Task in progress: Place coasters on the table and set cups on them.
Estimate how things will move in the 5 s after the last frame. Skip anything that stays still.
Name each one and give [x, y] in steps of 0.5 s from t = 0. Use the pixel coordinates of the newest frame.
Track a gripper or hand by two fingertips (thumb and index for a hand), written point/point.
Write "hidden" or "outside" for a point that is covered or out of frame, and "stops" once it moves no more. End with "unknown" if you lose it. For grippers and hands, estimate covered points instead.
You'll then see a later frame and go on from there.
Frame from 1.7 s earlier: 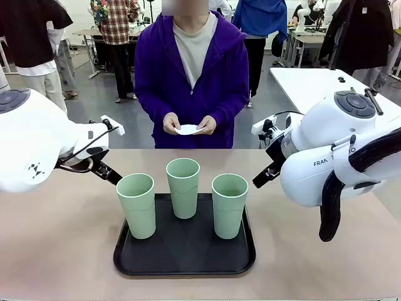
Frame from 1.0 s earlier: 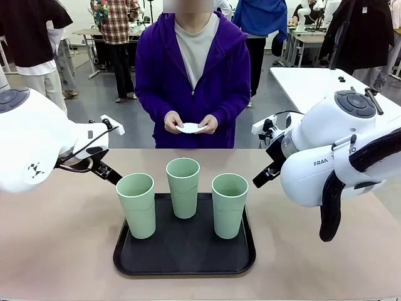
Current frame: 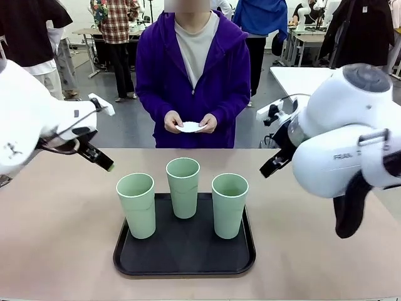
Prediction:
white scalloped coaster: [189, 127] [189, 127] [189, 126] [189, 126] [189, 127] [189, 127] [189, 126] [184, 125] [184, 137] [196, 161] [201, 172]
hand on the left: [183, 126]/[182, 130] [183, 125]/[182, 129] [183, 125]/[182, 129] [182, 126]/[182, 129] [182, 126]/[182, 130] [182, 127]/[182, 130] [182, 126]/[182, 129] [179, 124]/[180, 128] [178, 135]/[179, 139] [188, 158]/[183, 160] [194, 162]/[187, 165]
robot's left gripper: [110, 168]/[89, 154] [88, 181]/[65, 167] [89, 182]/[66, 169] [91, 147]/[80, 157] [28, 113]/[38, 145] [15, 123]/[19, 154] outside/[2, 161] stops
robot's right gripper: [289, 158]/[266, 173] [317, 171]/[287, 186] [316, 171]/[286, 185] [314, 150]/[292, 133] [366, 123]/[377, 84] [387, 179]/outside [387, 196]/outside stops

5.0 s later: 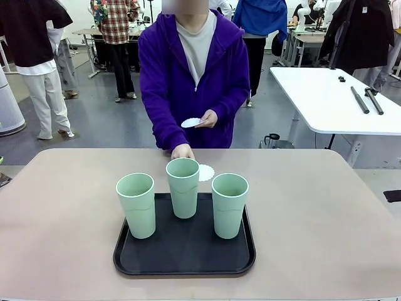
stack of white coasters: [193, 122] [186, 125] [179, 128] [180, 128] [186, 126] [189, 125] stops
hand on the left: [194, 162]/[187, 165] [184, 149]/[180, 153] [175, 136]/[172, 140] [175, 129]/[172, 134] [181, 127]/[179, 132] [184, 125]/[182, 130] stops
hand on the right: [200, 121]/[195, 126] [193, 124]/[188, 129] [186, 126]/[181, 132] [187, 126]/[182, 132] [193, 124]/[187, 130] [196, 122]/[190, 128] stops
robot's right gripper: [387, 197]/outside [387, 197]/outside [387, 197]/outside [387, 197]/outside [388, 196]/[400, 169] [355, 156]/[368, 153] [313, 147]/[321, 162] [310, 147]/[317, 164] [306, 151]/[315, 167] [292, 159]/[301, 178] [282, 171]/[289, 190]

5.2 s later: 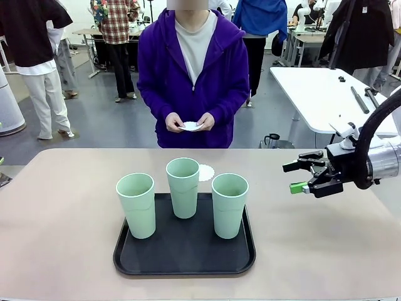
robot's right gripper: [283, 170]/[290, 189] [285, 169]/[292, 188] [275, 182]/[283, 200] [259, 192]/[268, 211] [249, 195]/[258, 214] [242, 198]/[252, 216] [238, 201]/[248, 220] [235, 195]/[244, 215] [232, 196]/[241, 216] [226, 200]/[236, 219] [220, 207]/[230, 226]

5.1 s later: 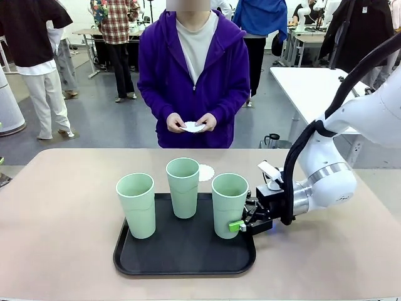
light green cup: [229, 206] [228, 204] [230, 175] [234, 136] [230, 120] [219, 121] [209, 122] [206, 125] [206, 125] [205, 127] [199, 137]
robot's right gripper: [218, 210]/[226, 225] [217, 210]/[223, 223] [219, 184]/[224, 200] [225, 134]/[229, 148] [226, 136]/[230, 149] [221, 127]/[225, 136] [203, 130]/[205, 139] [201, 132]/[202, 141] [201, 132]/[202, 141] [201, 133]/[202, 142] [194, 144]/[195, 153]

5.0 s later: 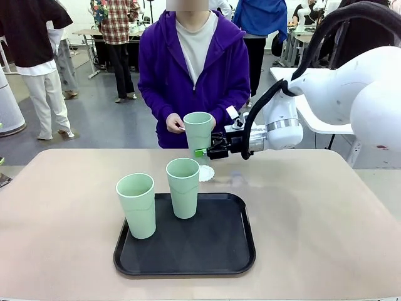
light green cup: [199, 137] [199, 140] [199, 144] [199, 149] [199, 151] [199, 151] [200, 152] stops
robot's right gripper: [194, 144]/[195, 153] [195, 146]/[195, 155] [194, 150]/[195, 159] [194, 155]/[195, 164] [195, 156]/[196, 165] [195, 156]/[196, 165] [196, 158]/[197, 167] [197, 157]/[198, 167] [197, 158]/[199, 169] [197, 159]/[199, 170] [198, 161]/[201, 172]

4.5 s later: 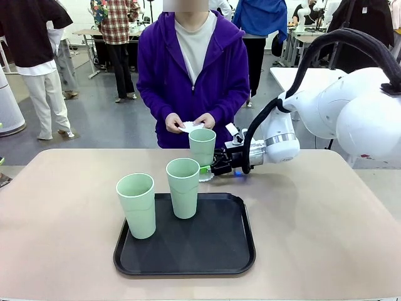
robot's right gripper: [197, 159]/[199, 170] [198, 161]/[201, 172] [203, 160]/[205, 171] [211, 159]/[213, 169] [236, 150]/[233, 157] [250, 139]/[238, 144] [265, 137]/[246, 145] [265, 136]/[245, 143] [265, 136]/[246, 143] [270, 134]/[250, 140] [328, 134]/[305, 125]

